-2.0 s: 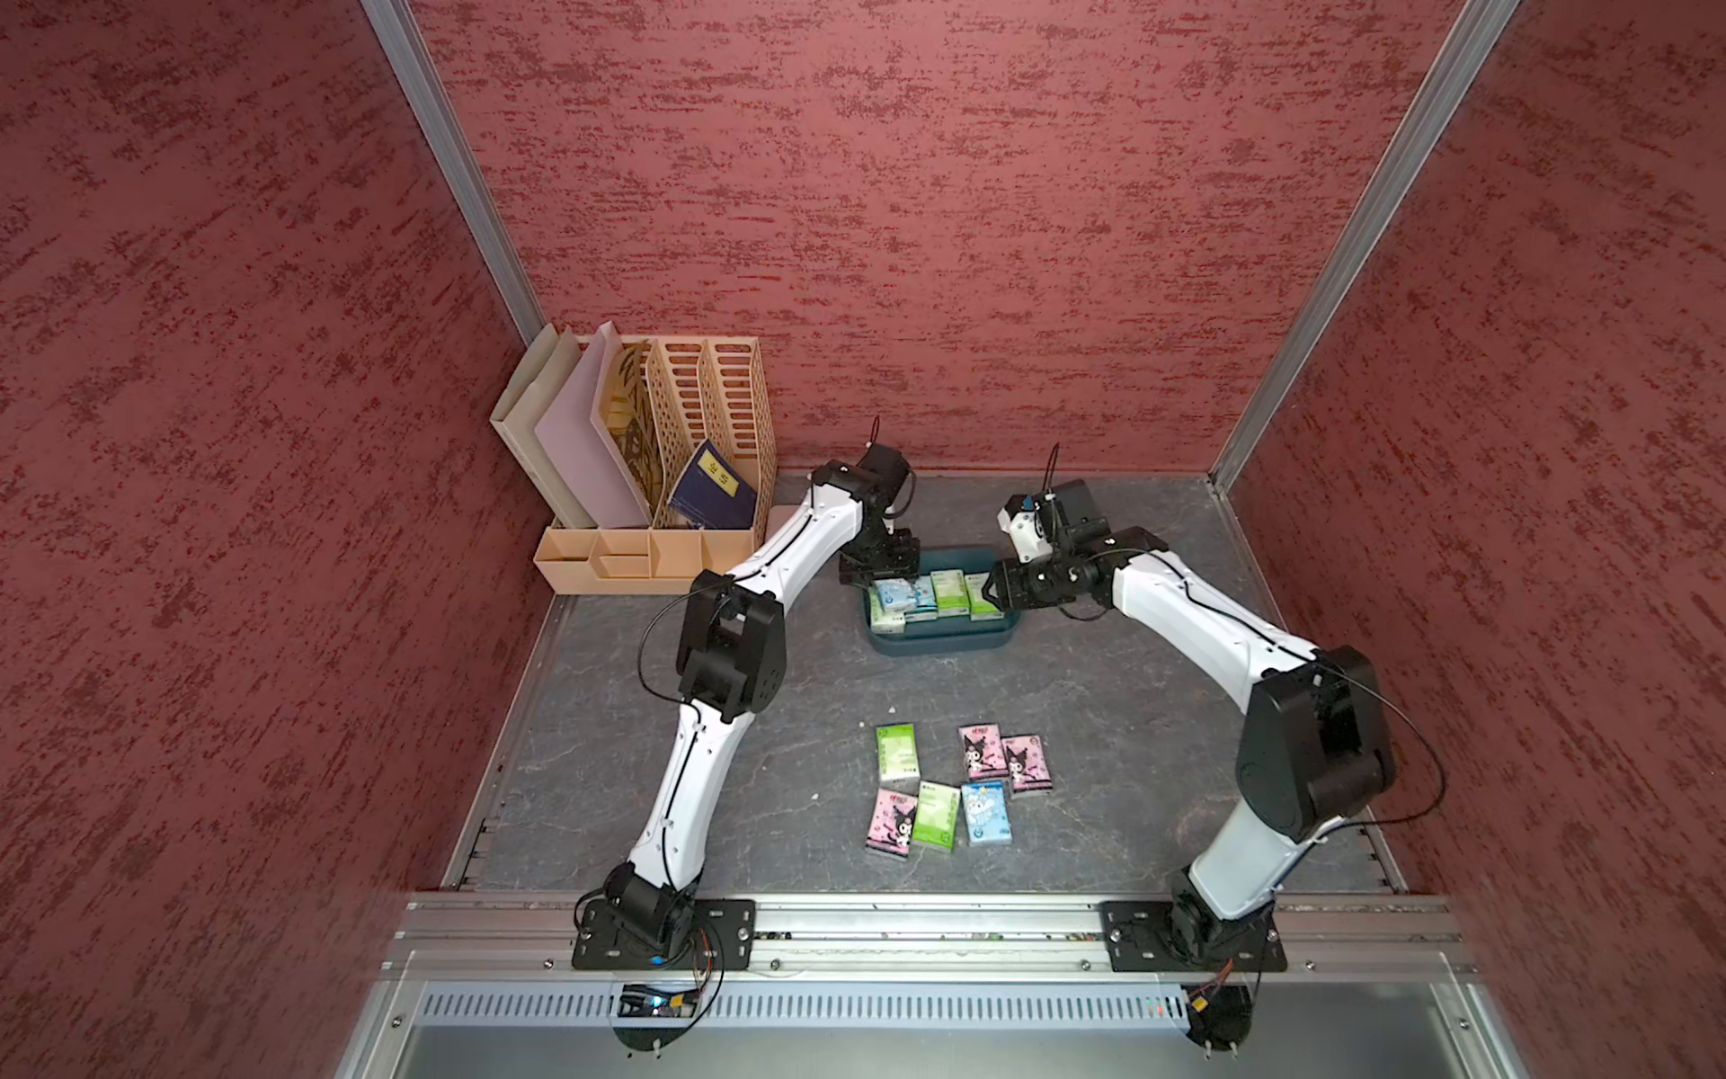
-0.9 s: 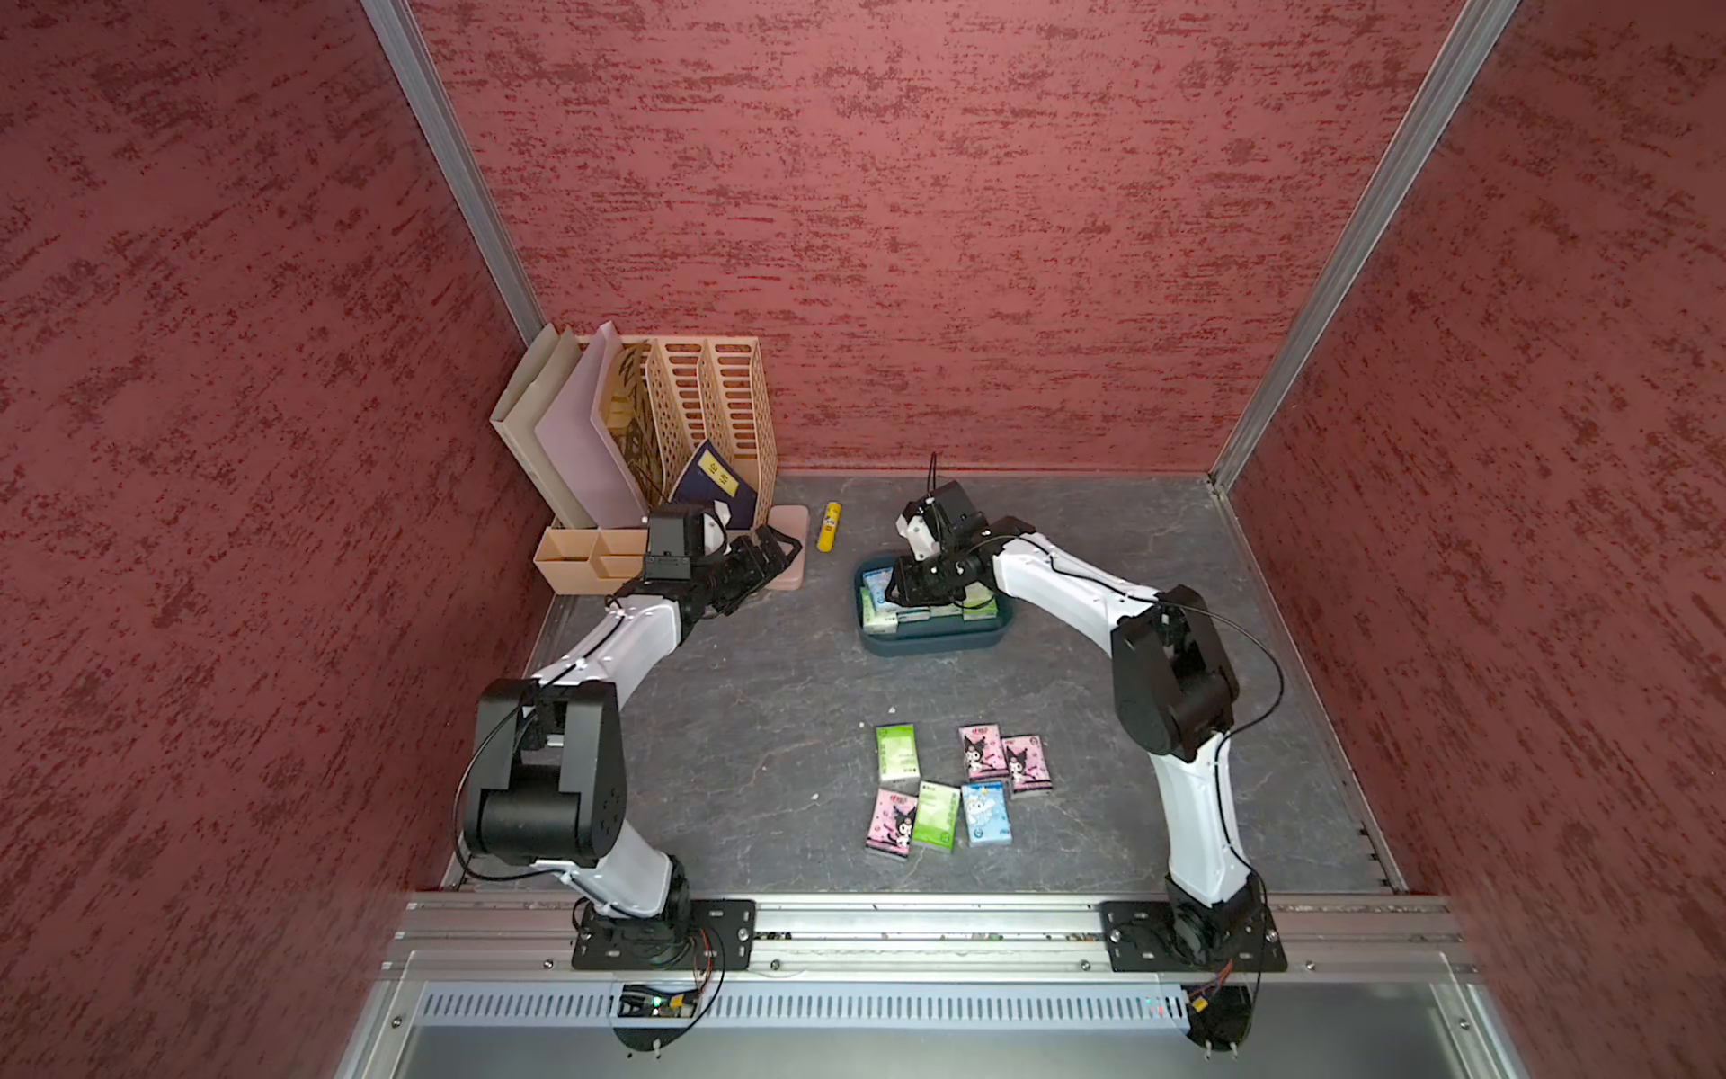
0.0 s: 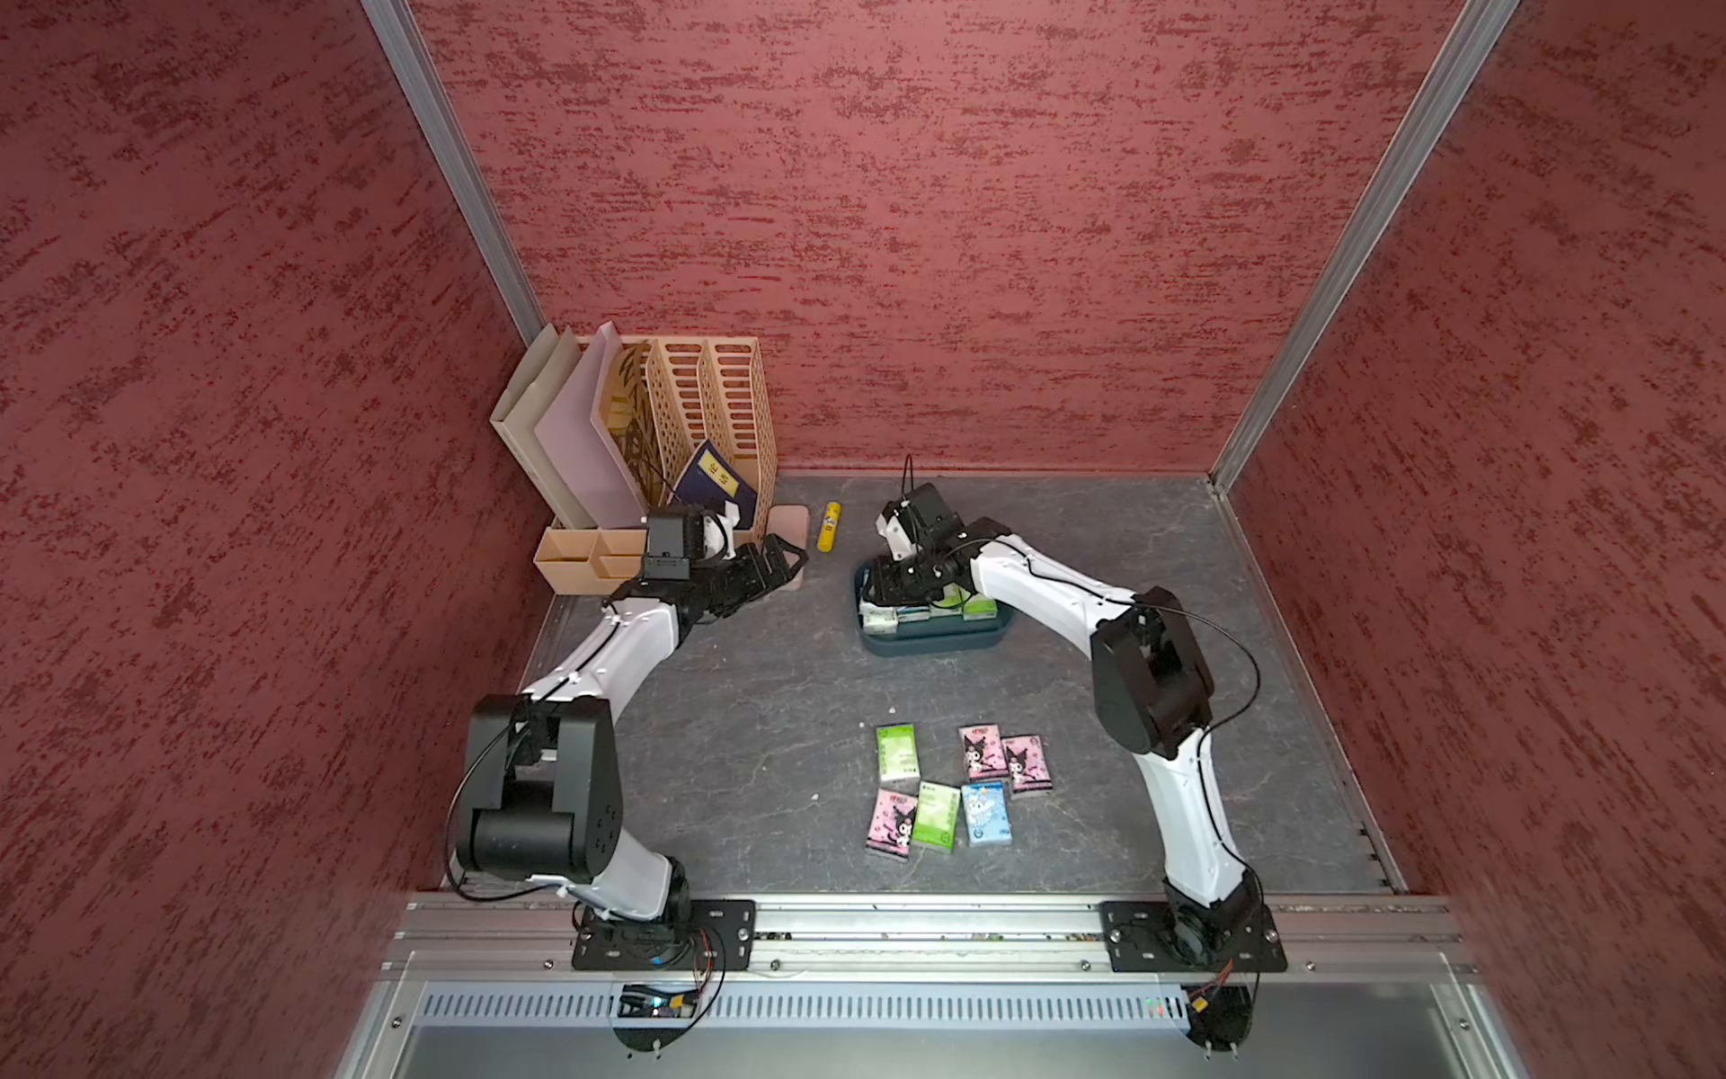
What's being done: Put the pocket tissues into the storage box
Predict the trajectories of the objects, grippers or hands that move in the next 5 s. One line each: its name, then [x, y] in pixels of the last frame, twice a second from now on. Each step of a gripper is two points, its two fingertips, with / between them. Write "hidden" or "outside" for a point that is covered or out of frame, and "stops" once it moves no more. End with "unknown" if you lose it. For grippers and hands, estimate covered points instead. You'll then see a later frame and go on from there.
green tissue pack: [898, 753] [898, 753] [898, 753] [898, 753] [898, 753] [898, 753] [898, 753] [898, 753] [898, 753] [890, 751] [867, 720]
robot's left gripper: [762, 581]/[805, 556] [761, 578]/[804, 553] [766, 578]/[810, 554] [765, 580]/[810, 556] [772, 583]/[818, 560] [771, 582]/[817, 560] [770, 589]/[817, 567] [769, 586]/[815, 563] [797, 586]/[842, 564] stops
robot's right gripper: [867, 593]/[889, 593] [878, 579]/[901, 577] [883, 578]/[905, 578] [877, 578]/[898, 577] [893, 585]/[915, 584] [880, 584]/[900, 585] [872, 572]/[892, 573] [905, 597]/[934, 593] [901, 725]/[929, 719] [892, 743]/[905, 740] [879, 703]/[881, 703]

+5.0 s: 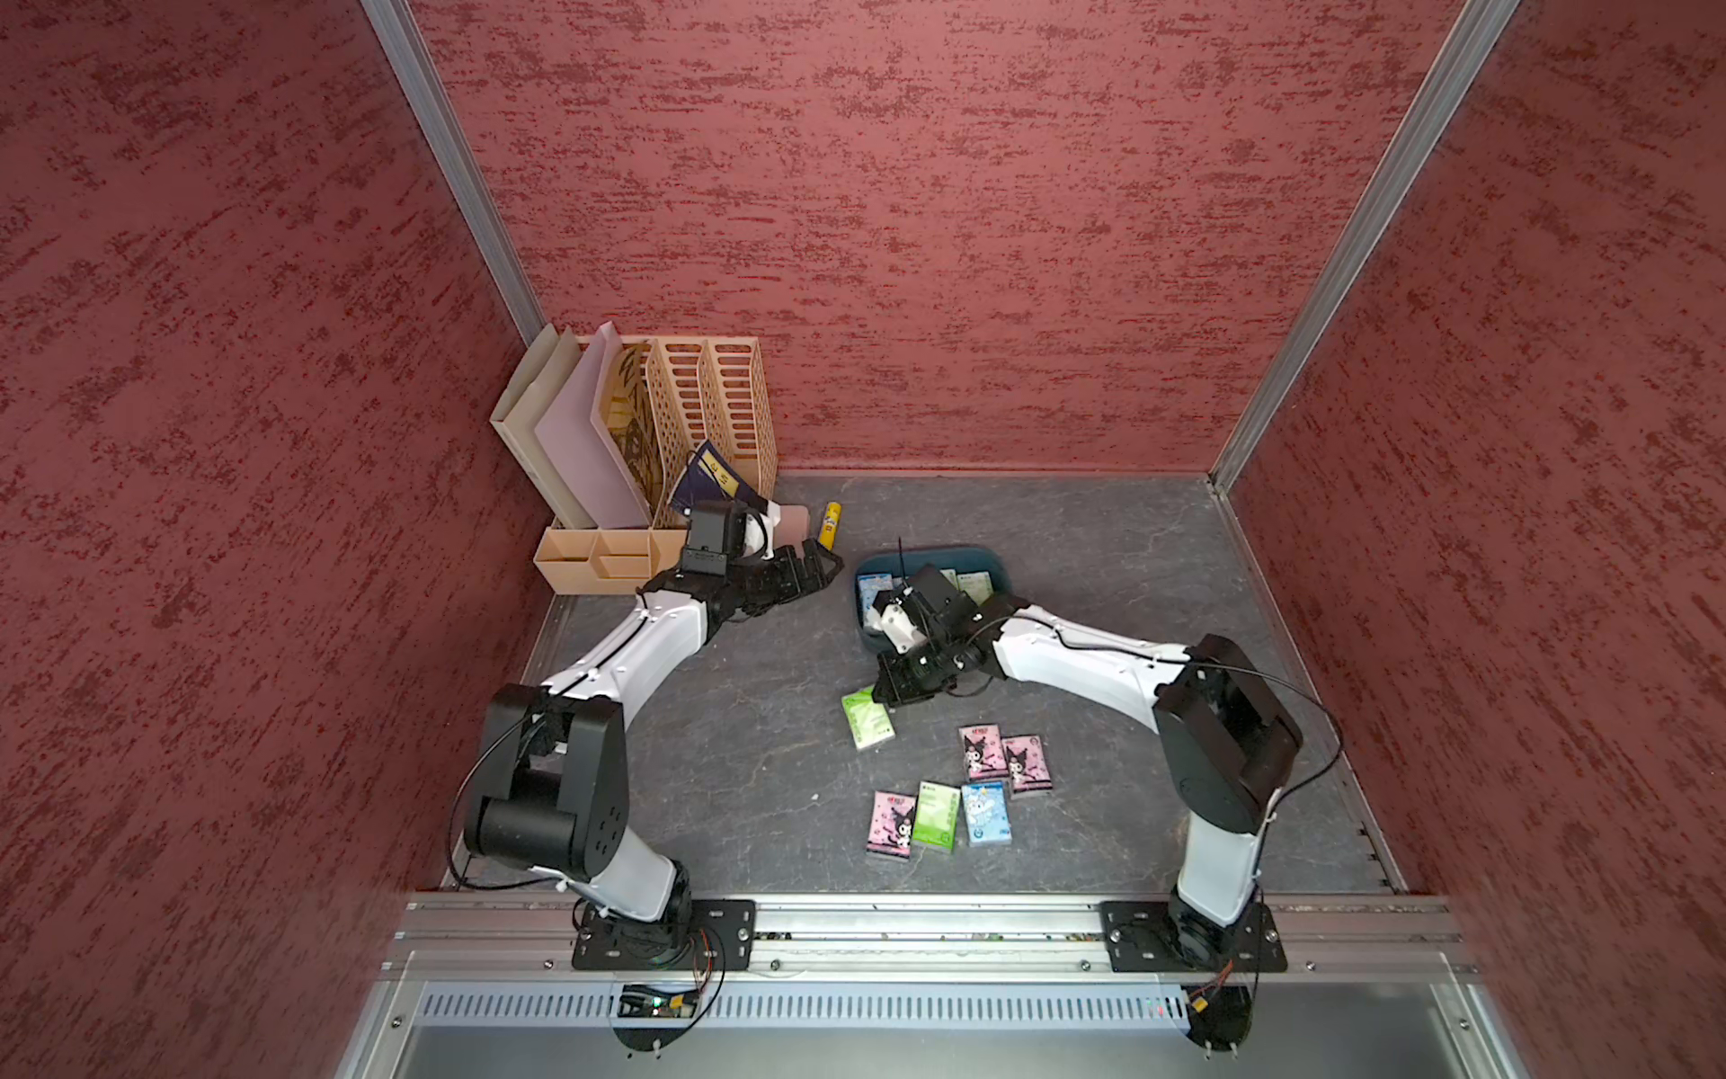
green tissue pack: [866, 718] [914, 550] [917, 580] stops
pink tissue pack: [1027, 763] [1027, 763] [1027, 763] [1027, 763] [1027, 763] [1027, 763] [1027, 763] [1027, 763] [1027, 763] [1029, 755] [1016, 681]
robot's left gripper: [794, 584]/[841, 564] [801, 567]/[847, 549] [823, 573]/[869, 558] [822, 574]/[868, 560] [818, 578]/[864, 564] [812, 582]/[860, 567] [870, 593]/[918, 589] [907, 607]/[952, 611] [899, 603]/[944, 605] [886, 596]/[930, 596] [863, 590]/[907, 585]
robot's right gripper: [878, 696]/[879, 695] [928, 538]/[930, 538] [931, 564]/[933, 564] [926, 566]/[927, 566] [919, 569]/[927, 570] [919, 565]/[938, 567] [977, 626]/[1006, 626] [1017, 733]/[1046, 737] [1021, 758]/[1046, 764] [1030, 759]/[1033, 760] [1033, 684]/[1034, 684]

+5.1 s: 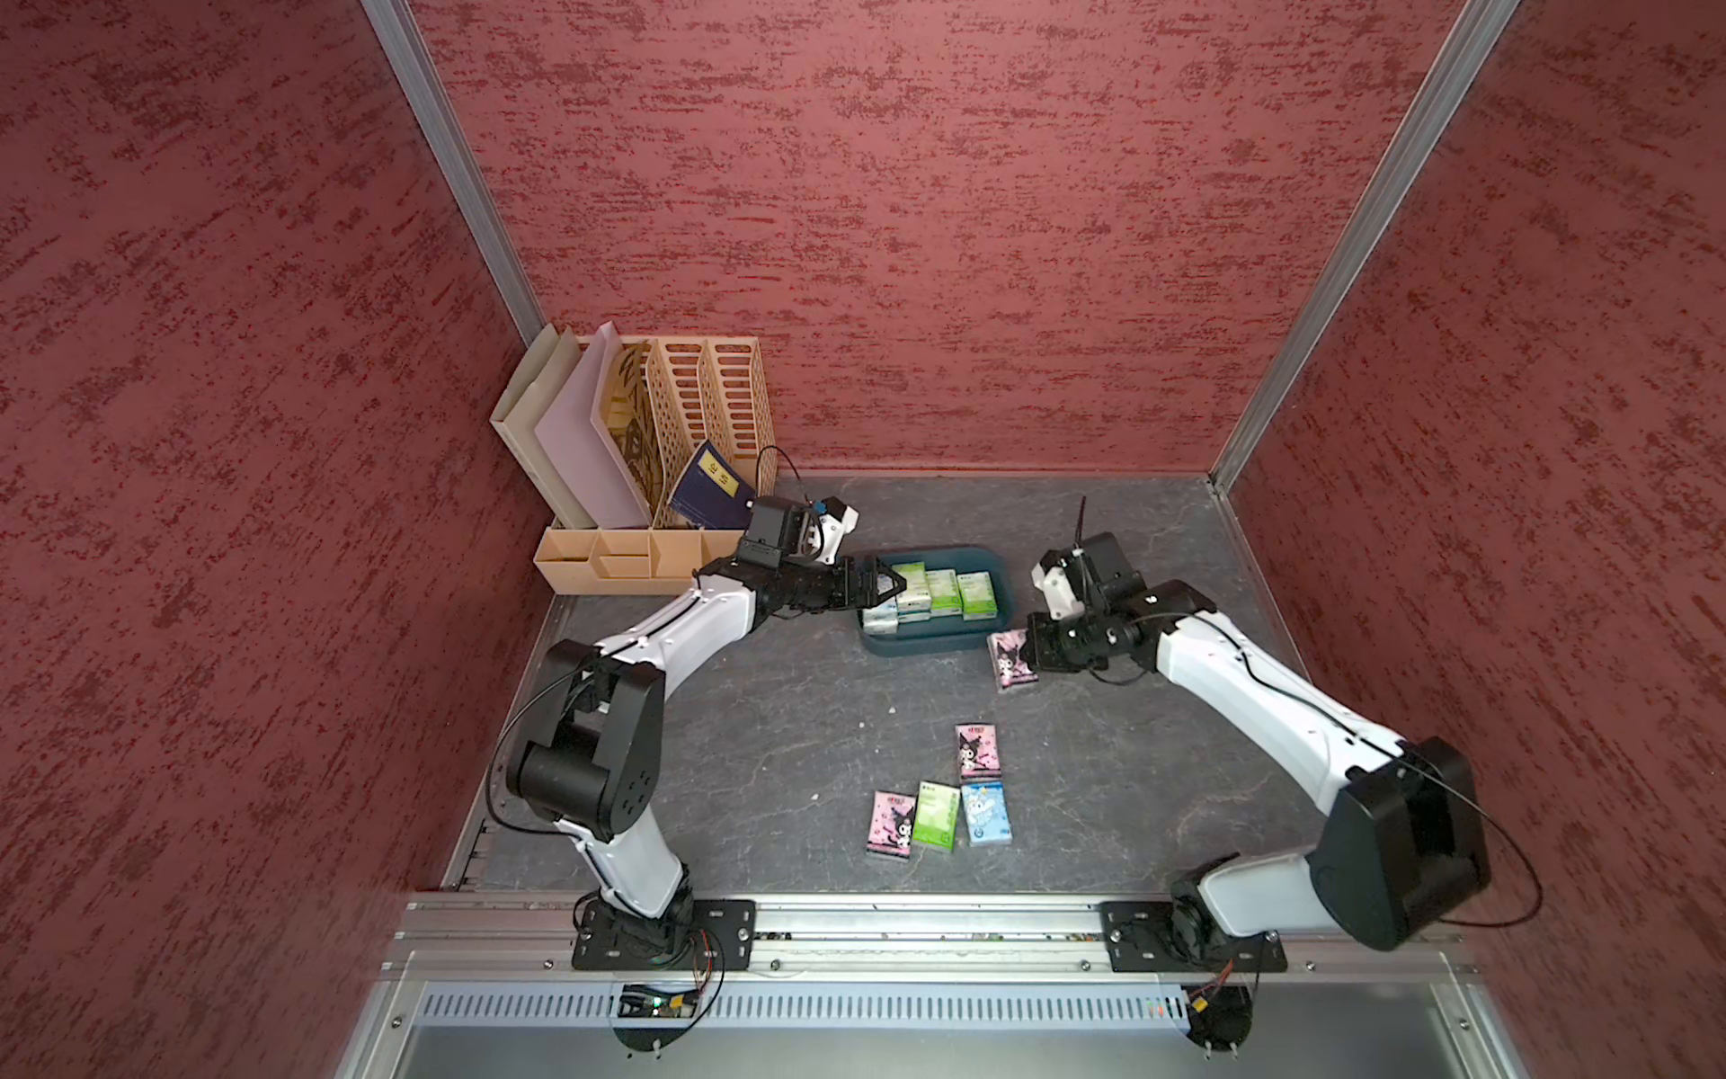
pink tissue pack: [1011, 658] [964, 593] [945, 579] stops
pink tissue pack: [893, 823] [893, 823] [893, 823] [893, 823] [893, 823] [893, 823] [893, 823] [894, 823] [897, 784] [901, 687] [903, 609]
robot's left gripper: [860, 591]/[904, 585] [839, 589]/[882, 576] [835, 595]/[878, 580] [817, 604]/[864, 591] [830, 689]/[885, 684] [833, 786]/[890, 787] [847, 814]/[892, 816] [866, 823]/[885, 824] [879, 821]/[881, 822] [866, 670]/[867, 670] [891, 613]/[892, 613]
robot's right gripper: [1024, 655]/[1026, 655] [970, 577]/[971, 577] [955, 575]/[957, 575] [944, 571]/[957, 572] [952, 559]/[975, 561] [975, 603]/[999, 605] [976, 606]/[1000, 607] [987, 606]/[1012, 606] [991, 606]/[1016, 606] [971, 592]/[996, 594] [911, 583]/[932, 583]

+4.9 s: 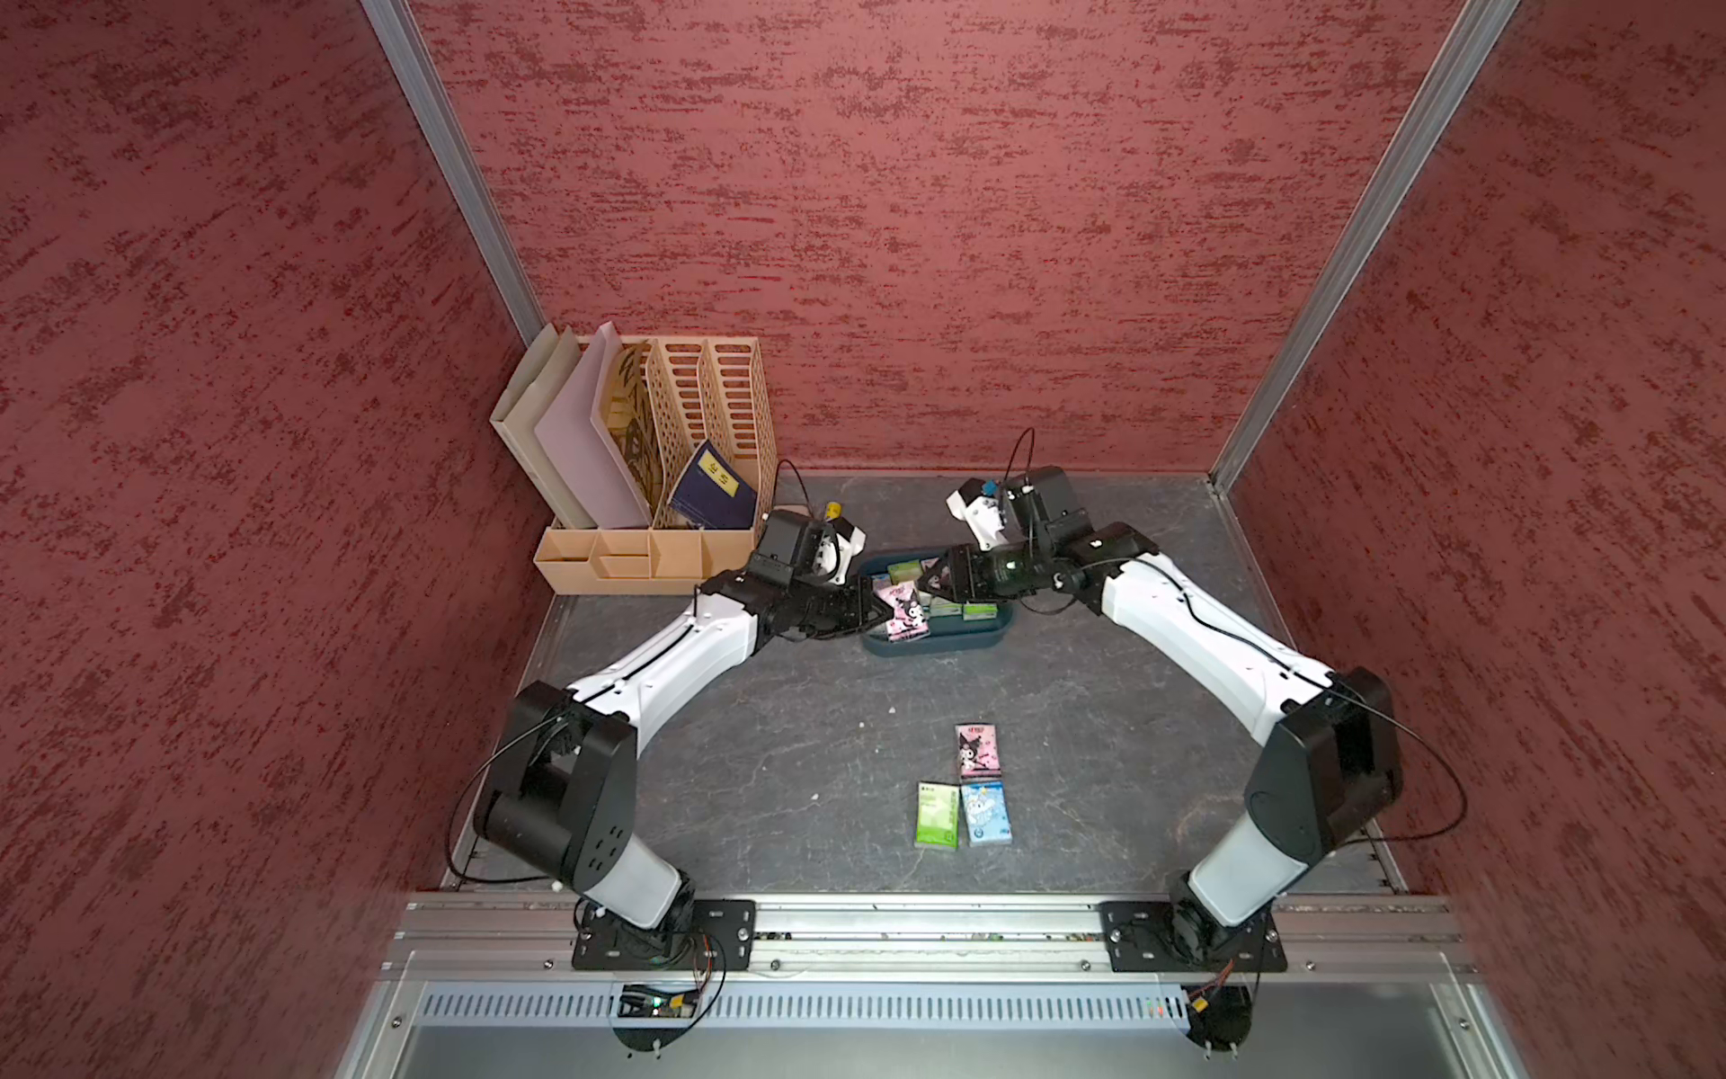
pink tissue pack: [903, 610] [899, 607] [893, 605] [895, 609] [963, 565] [971, 572] [974, 561] [971, 564] stops
robot's left gripper: [889, 614]/[891, 614] [888, 612]/[890, 612] [884, 608]/[885, 608] [859, 611]/[903, 598] [841, 594]/[889, 580] [839, 596]/[887, 582] [836, 603]/[885, 590] [830, 609]/[880, 597] [828, 612]/[879, 600] [843, 651]/[897, 642] [879, 726]/[939, 725]
robot's right gripper: [920, 584]/[942, 584] [902, 595]/[919, 596] [897, 604]/[910, 604] [901, 601]/[903, 601] [979, 560]/[980, 560] [988, 566]/[989, 566] [990, 555]/[991, 555] [988, 559]/[989, 559] [989, 569]/[990, 570] [978, 562]/[1001, 563] [1006, 519]/[1035, 521]

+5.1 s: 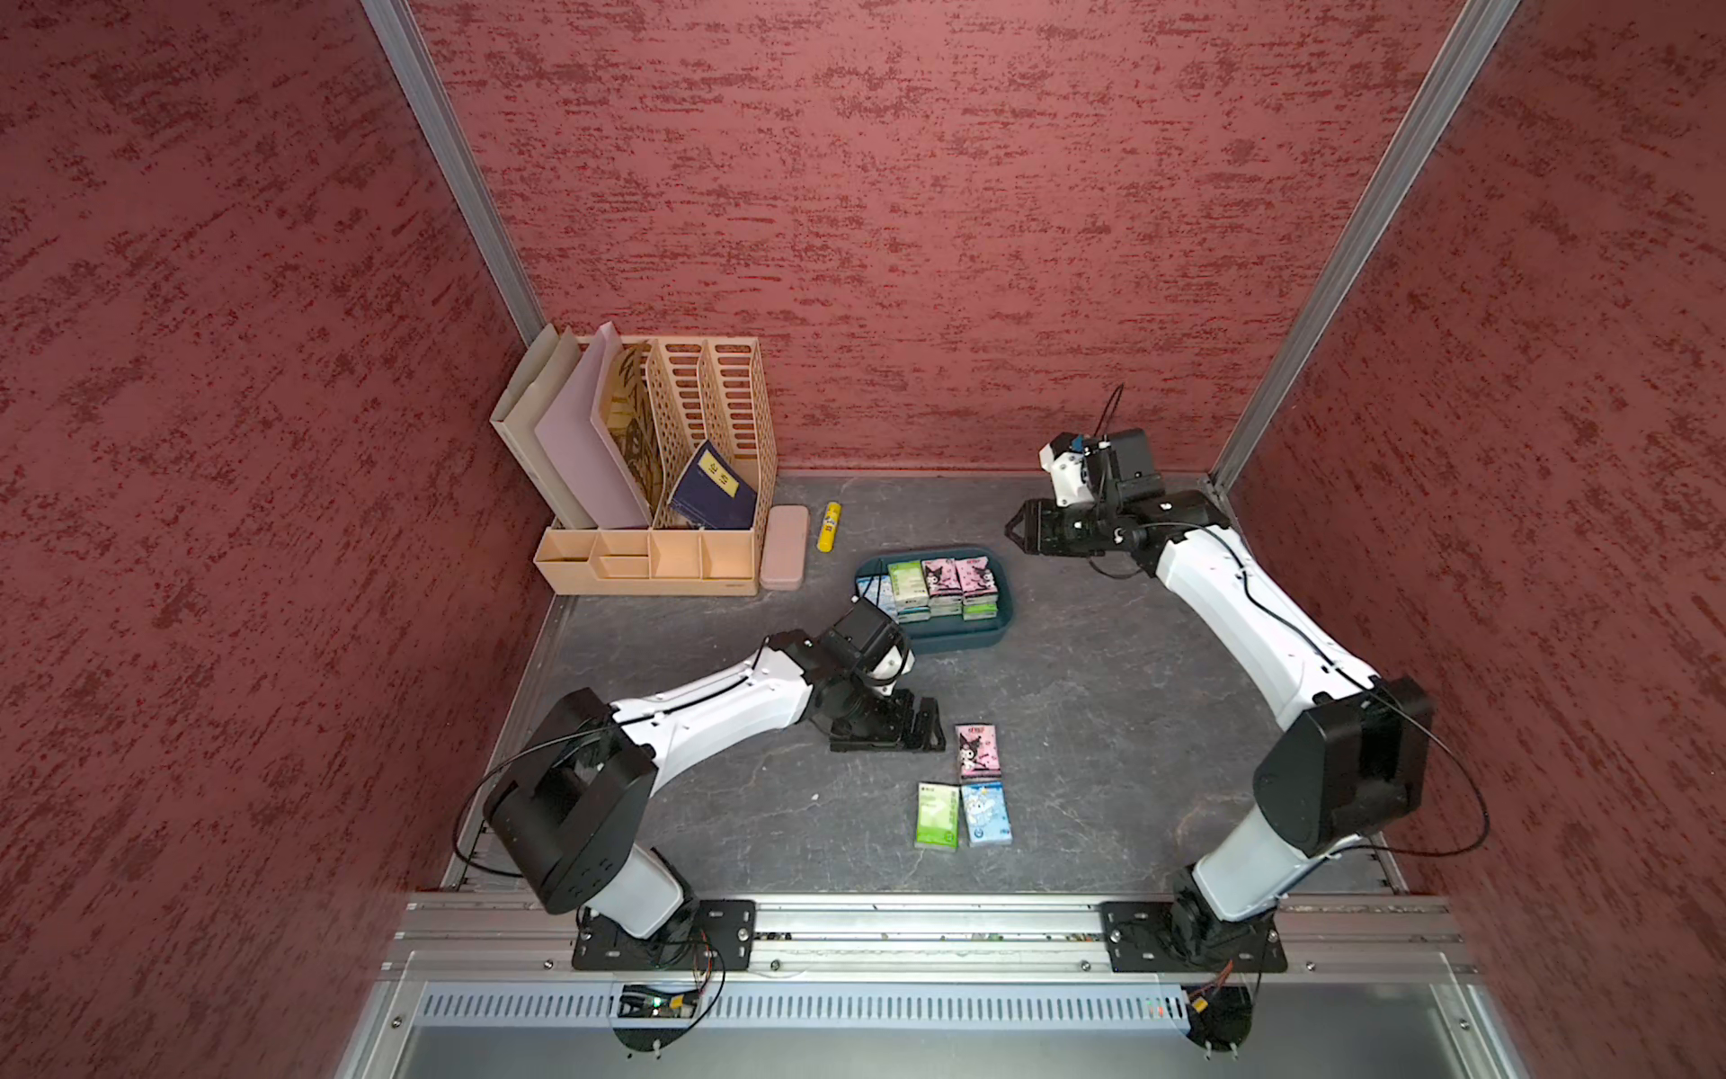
green tissue pack: [936, 815] [936, 815] [937, 815] [935, 808] [925, 771] [912, 647] [906, 637] [898, 631] [911, 605] [950, 589] [951, 598]
robot's left gripper: [882, 747]/[942, 748] [885, 797]/[943, 800] [889, 810]/[931, 810] [929, 808]/[929, 808] [902, 763]/[904, 763] [895, 647]/[897, 646] [889, 632]/[891, 632] [879, 634]/[891, 630] [845, 615]/[895, 600] [826, 614]/[876, 597] [816, 621]/[866, 603]
robot's right gripper: [1009, 530]/[1038, 532] [1010, 554]/[1038, 556] [1011, 562]/[1040, 564] [1017, 552]/[1046, 553] [1003, 549]/[1032, 551] [939, 601]/[961, 600] [909, 622]/[929, 620] [905, 627]/[909, 627] [925, 582]/[929, 581] [965, 573]/[968, 569] [955, 590]/[957, 586]

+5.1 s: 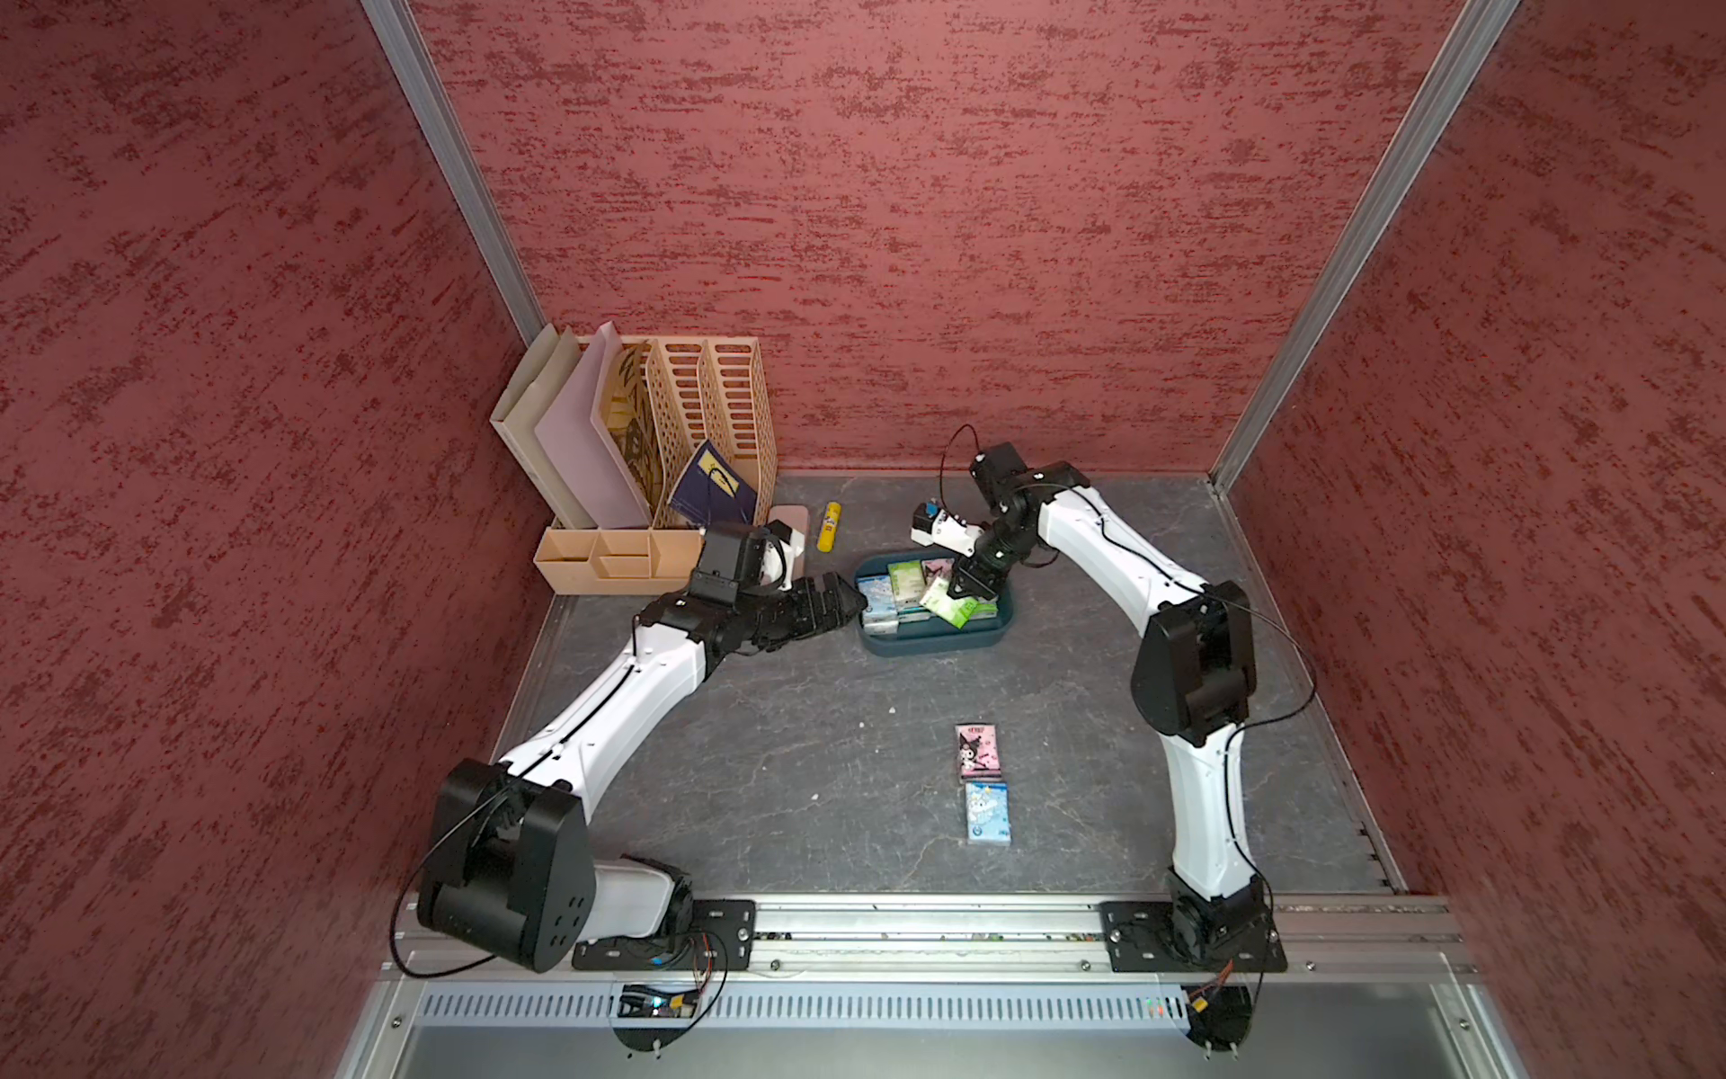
green tissue pack: [949, 602] [934, 617] [928, 623] [926, 623] [922, 623] [920, 623] [920, 623] [920, 623] [913, 623] [896, 623] [897, 625]
robot's right gripper: [953, 594]/[955, 589] [939, 611]/[941, 607] [926, 607]/[938, 594] [948, 616]/[961, 611] [945, 618]/[952, 616] [927, 619]/[931, 618] [948, 589]/[958, 588] [955, 612]/[955, 612] [939, 628]/[939, 628] [918, 629]/[922, 629] [934, 604]/[959, 599]

